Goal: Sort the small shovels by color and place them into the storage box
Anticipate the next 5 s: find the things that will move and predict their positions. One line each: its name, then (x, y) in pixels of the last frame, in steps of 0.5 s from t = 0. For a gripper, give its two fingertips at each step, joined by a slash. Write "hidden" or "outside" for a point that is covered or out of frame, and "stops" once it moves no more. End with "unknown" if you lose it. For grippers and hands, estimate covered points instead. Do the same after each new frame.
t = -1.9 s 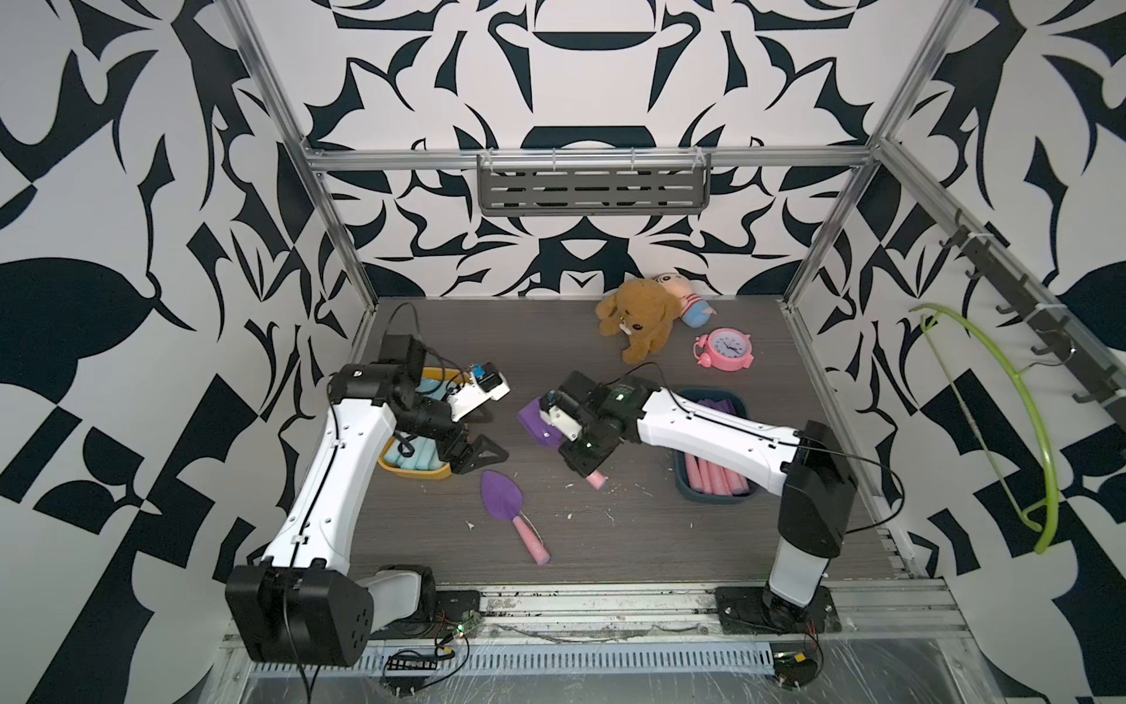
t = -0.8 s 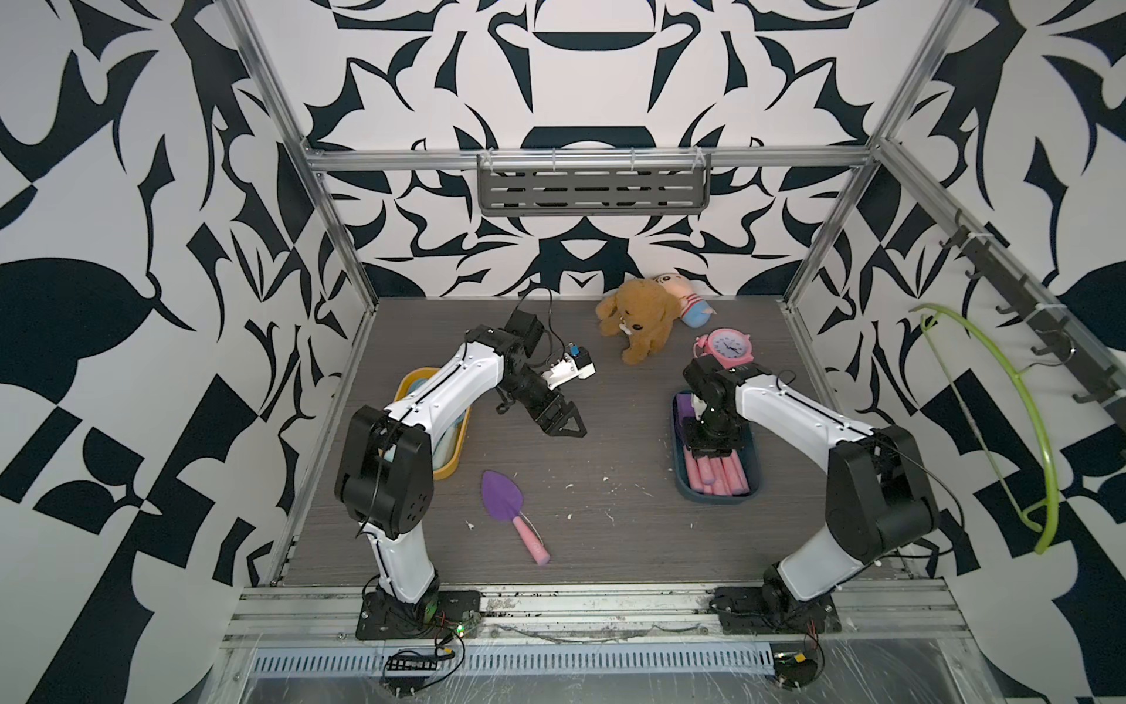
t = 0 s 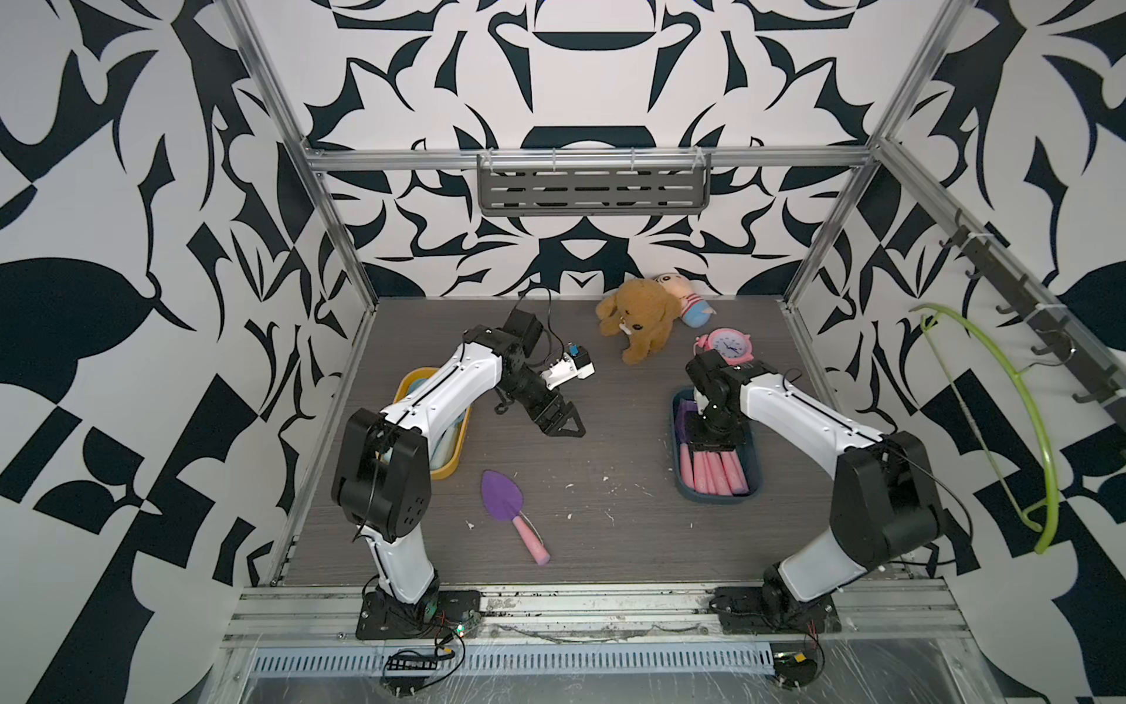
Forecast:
purple pointed shovel with pink handle: (512, 512) (512, 512) (512, 512) (512, 512) (512, 512) (512, 512) (516, 511) (526, 512) (560, 496) (627, 429) (697, 434)
robot's left gripper: (565, 411)/(581, 433) (564, 412)/(580, 434) (558, 409)/(574, 435) (491, 418)/(509, 453) (463, 451)/(482, 489) (466, 456)/(483, 492) (462, 453)/(481, 490) (464, 453)/(483, 489) (475, 445)/(490, 478) (530, 415)/(539, 452) (573, 404)/(588, 432)
robot's right gripper: (693, 448)/(707, 449) (693, 456)/(700, 456) (687, 437)/(699, 436) (587, 455)/(598, 449) (527, 522)/(537, 514) (519, 530)/(530, 523) (523, 529)/(533, 522) (534, 525)/(544, 518) (566, 506)/(573, 501) (626, 448)/(633, 445) (705, 449)/(713, 449)

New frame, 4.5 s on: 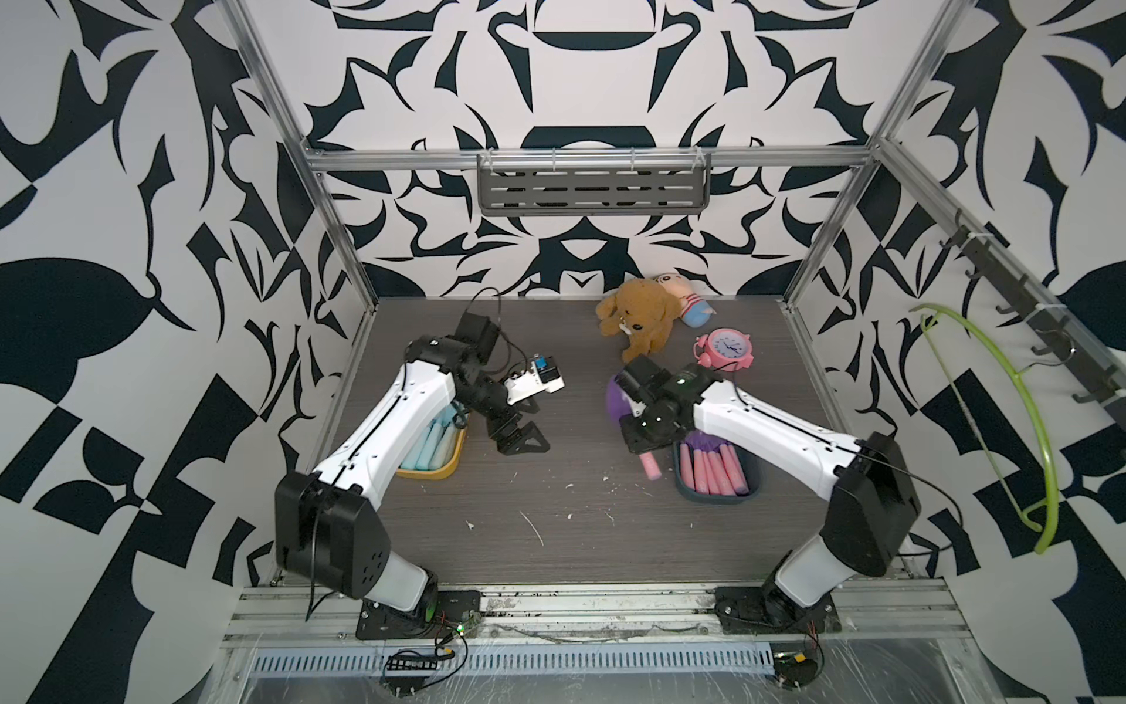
purple square shovel with pink handle: (686, 442) (686, 442) (686, 442) (686, 442) (681, 441) (676, 440) (654, 436) (644, 435) (629, 439) (616, 444) (616, 444)
purple pointed shovel with pink handle: (632, 424) (702, 435) (702, 438) (702, 442) (698, 442) (695, 442) (673, 439) (664, 436) (649, 438) (635, 442) (635, 442)
dark teal storage box: (714, 445) (714, 445) (714, 445) (714, 445) (708, 445) (703, 445) (679, 441) (670, 439) (655, 442) (642, 445) (642, 445)
robot's left gripper: (536, 412)/(545, 449) (573, 405)/(588, 433) (570, 412)/(585, 440) (568, 410)/(583, 439) (539, 396)/(559, 423) (527, 386)/(549, 410) (528, 386)/(550, 409) (523, 385)/(546, 409) (513, 381)/(539, 402) (424, 386)/(461, 382) (390, 402)/(429, 392)
robot's right gripper: (632, 444)/(640, 442) (705, 449)/(714, 449) (698, 454)/(711, 454) (703, 448)/(718, 448) (745, 415)/(774, 429) (723, 419)/(747, 434) (683, 427)/(708, 438) (681, 407)/(707, 417) (658, 408)/(682, 416) (643, 409)/(667, 416) (648, 407)/(673, 414)

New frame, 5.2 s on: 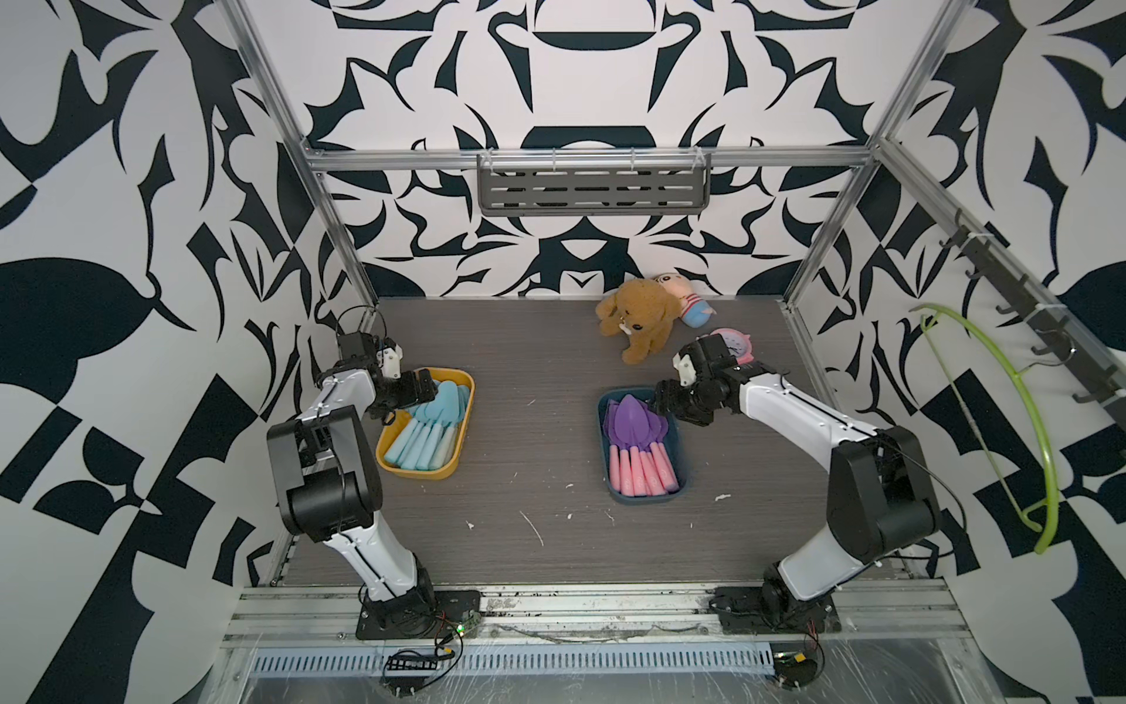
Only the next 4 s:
yellow storage box: (426, 424) (480, 427) (533, 438) (540, 444) stops
robot's left gripper: (399, 403)/(436, 392) (458, 407)/(493, 397) (501, 417)/(534, 410) (504, 444)/(536, 435) (486, 422)/(522, 423) (410, 407)/(450, 397) (430, 415)/(470, 412) (418, 402)/(460, 397) (417, 403)/(459, 397)
robot's right gripper: (648, 407)/(673, 414) (646, 408)/(670, 415) (647, 412)/(672, 421) (657, 423)/(682, 431) (682, 400)/(725, 406) (729, 398)/(775, 403) (719, 406)/(762, 410) (707, 409)/(747, 409) (709, 406)/(750, 406)

